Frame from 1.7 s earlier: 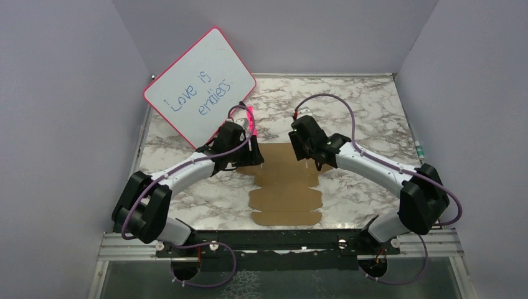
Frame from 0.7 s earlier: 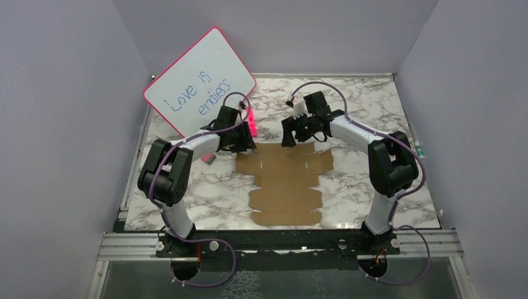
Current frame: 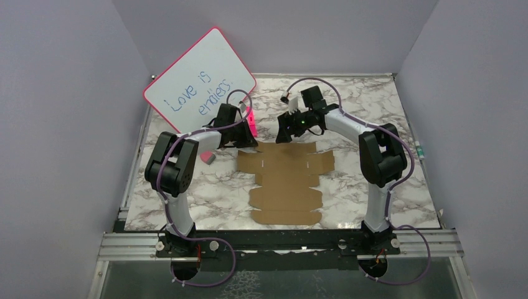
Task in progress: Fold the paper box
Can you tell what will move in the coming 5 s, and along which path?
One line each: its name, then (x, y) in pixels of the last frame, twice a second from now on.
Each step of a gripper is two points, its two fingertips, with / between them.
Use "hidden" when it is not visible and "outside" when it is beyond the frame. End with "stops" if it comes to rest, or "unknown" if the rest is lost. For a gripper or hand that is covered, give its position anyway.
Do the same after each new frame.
brown cardboard box: (285, 181) (283, 178) (281, 177) (279, 177) (280, 171) (283, 162) (280, 167) (280, 170) (283, 172) (285, 177) (285, 176)
robot's left gripper: (257, 143)/(257, 143) (258, 139)/(258, 139) (258, 134)/(258, 134) (259, 135)/(259, 135) (255, 132)/(260, 132) (250, 149)/(256, 148) (258, 172)/(260, 172) (259, 177)/(260, 177) (259, 176)/(260, 176) (253, 167)/(256, 167) (251, 165)/(255, 163)
robot's right gripper: (277, 142)/(286, 135) (278, 135)/(286, 127) (281, 141)/(284, 135) (282, 141)/(282, 141) (287, 138)/(287, 138) (282, 127)/(283, 127) (281, 134)/(281, 134) (281, 138)/(281, 138) (280, 143)/(280, 142) (285, 147)/(285, 147) (284, 148)/(284, 147)

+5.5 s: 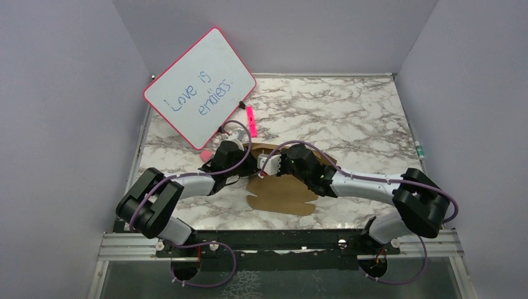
robot's left gripper: (262, 165)/(263, 165) (265, 167)/(267, 166) (256, 158)/(259, 158) (247, 144)/(250, 143) (251, 149)/(253, 148) (225, 143)/(235, 141) (228, 145)/(237, 145) (241, 146)/(241, 146) (247, 154)/(247, 154) (255, 162)/(256, 162) (256, 164)/(260, 164)

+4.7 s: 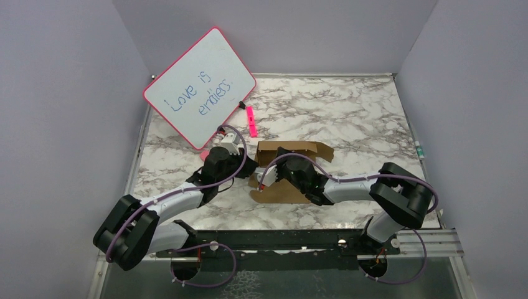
robot's left gripper: (257, 163)/(259, 163) (256, 164)/(260, 165) (263, 167)/(267, 168) (260, 168)/(268, 170) (239, 153)/(253, 157) (212, 151)/(225, 148) (231, 152)/(241, 153) (241, 156)/(249, 158) (249, 163)/(257, 166) (251, 162)/(259, 165) (250, 159)/(257, 161)
robot's right gripper: (277, 149)/(277, 149) (278, 155)/(278, 155) (278, 155)/(278, 154) (277, 155)/(277, 155) (278, 155)/(277, 155) (278, 155)/(277, 155) (276, 154)/(276, 154) (276, 154)/(276, 153) (275, 155)/(275, 154) (272, 157)/(272, 157) (272, 159)/(272, 159)

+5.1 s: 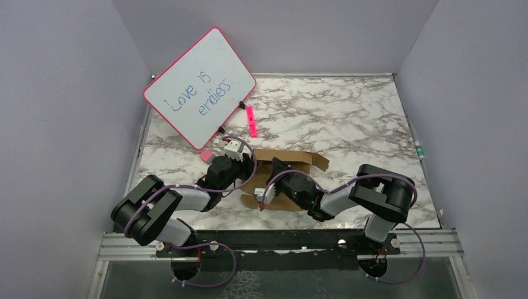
brown cardboard box: (280, 178) (279, 179) (279, 179) (280, 178) (279, 176) (275, 150) (275, 161) (277, 170) (279, 176) stops
robot's left gripper: (250, 159)/(257, 161) (251, 157)/(254, 157) (250, 154)/(254, 154) (245, 152)/(253, 152) (245, 152)/(252, 151) (243, 151)/(244, 151) (241, 152)/(243, 152) (249, 154)/(251, 154) (258, 159)/(260, 159) stops
robot's right gripper: (272, 159)/(272, 159) (270, 160)/(270, 160) (269, 161)/(269, 161) (269, 162)/(268, 161) (268, 162)/(268, 161) (267, 163)/(267, 162) (271, 163)/(272, 158) (289, 145)/(303, 135) (290, 150)/(307, 140) (277, 149)/(290, 143) (272, 156)/(283, 150)

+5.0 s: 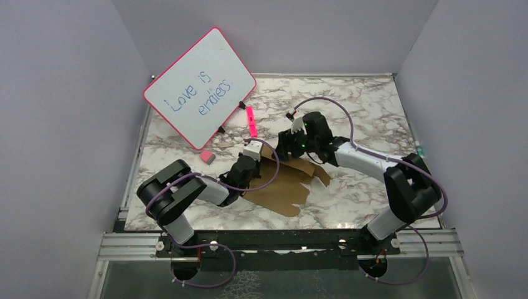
brown cardboard box: (280, 178) (275, 176) (273, 175) (271, 175) (270, 175) (270, 175) (270, 175) (268, 176) stops
robot's left gripper: (258, 158)/(259, 158) (254, 152)/(256, 152) (250, 150)/(253, 150) (243, 155)/(254, 154) (235, 159)/(252, 158) (230, 140)/(245, 136) (246, 140)/(258, 137) (249, 146)/(256, 145) (236, 156)/(245, 154) (232, 154)/(247, 152) (258, 167)/(273, 172)
robot's right gripper: (273, 156)/(283, 150) (271, 158)/(281, 154) (271, 158)/(280, 154) (277, 144)/(291, 138) (289, 153)/(304, 151) (292, 160)/(302, 161) (291, 164)/(299, 166) (288, 161)/(294, 162) (281, 155)/(289, 155) (296, 145)/(309, 142) (306, 157)/(320, 154)

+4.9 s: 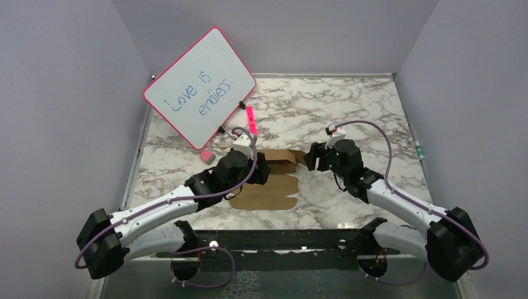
brown cardboard box: (265, 178) (265, 178) (265, 177) (264, 169) (262, 161) (260, 160) (260, 159) (259, 159) (258, 159) stops
robot's left gripper: (255, 164)/(270, 168) (272, 176)/(286, 183) (274, 170)/(289, 178) (277, 165)/(293, 172) (276, 161)/(291, 166) (269, 160)/(282, 163) (275, 161)/(291, 168) (274, 158)/(288, 164) (267, 152)/(281, 156) (267, 154)/(280, 157) (264, 156)/(277, 158)
robot's right gripper: (305, 156)/(319, 153) (307, 157)/(315, 155) (308, 157)/(311, 157) (307, 158)/(308, 158) (306, 159)/(307, 159) (305, 159)/(306, 159) (304, 160)/(305, 159) (304, 160)/(305, 160) (303, 160)/(305, 160) (301, 161)/(305, 159) (307, 152)/(313, 151)

